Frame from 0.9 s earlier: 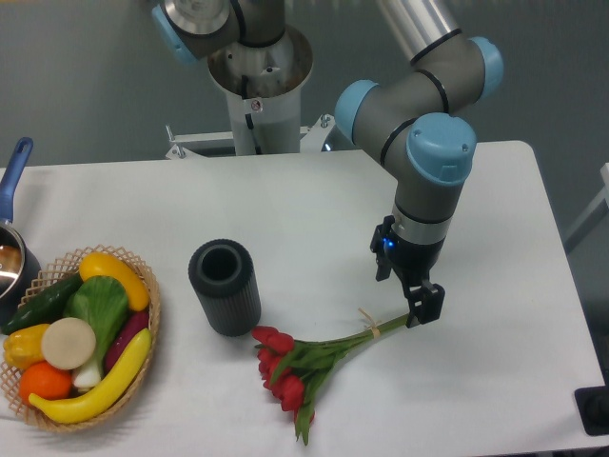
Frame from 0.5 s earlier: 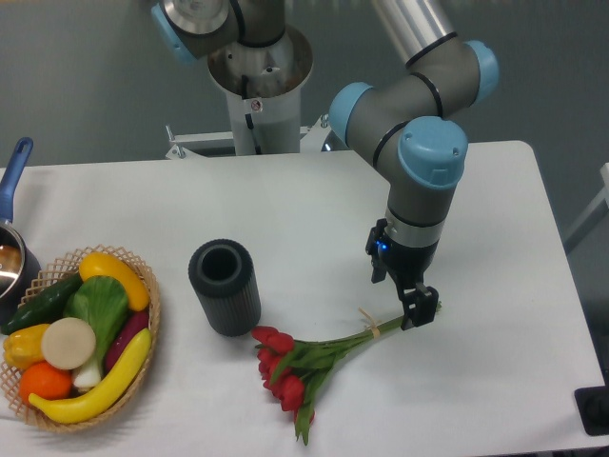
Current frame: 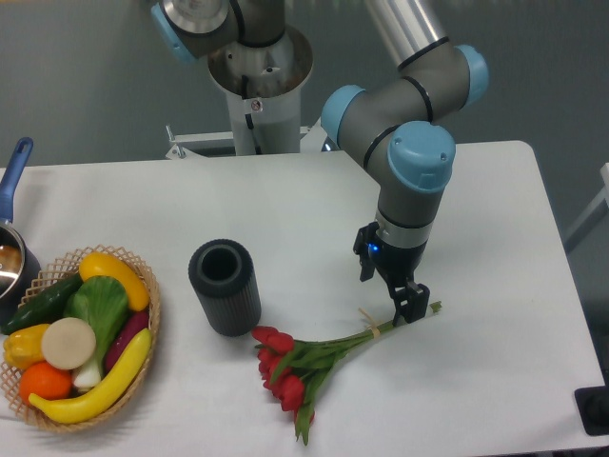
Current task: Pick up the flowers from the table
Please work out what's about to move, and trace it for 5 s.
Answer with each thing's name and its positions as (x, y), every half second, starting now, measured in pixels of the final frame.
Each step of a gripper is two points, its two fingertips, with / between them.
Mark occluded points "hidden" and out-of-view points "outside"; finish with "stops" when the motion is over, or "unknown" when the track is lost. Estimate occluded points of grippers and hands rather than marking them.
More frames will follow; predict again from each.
bouquet of red tulips: (320, 358) (320, 358) (320, 358) (320, 358) (320, 358) (319, 357) (319, 356) (325, 359) (337, 360) (309, 349) (285, 318)
gripper: (397, 319)/(368, 278) (383, 336)/(349, 297) (371, 353)/(338, 314) (357, 360)/(324, 321) (349, 365)/(317, 326) (340, 364)/(316, 334) (336, 359)/(321, 341) (342, 364)/(330, 350) (360, 363)/(347, 349) (363, 354)/(345, 341) (304, 331)/(284, 314)

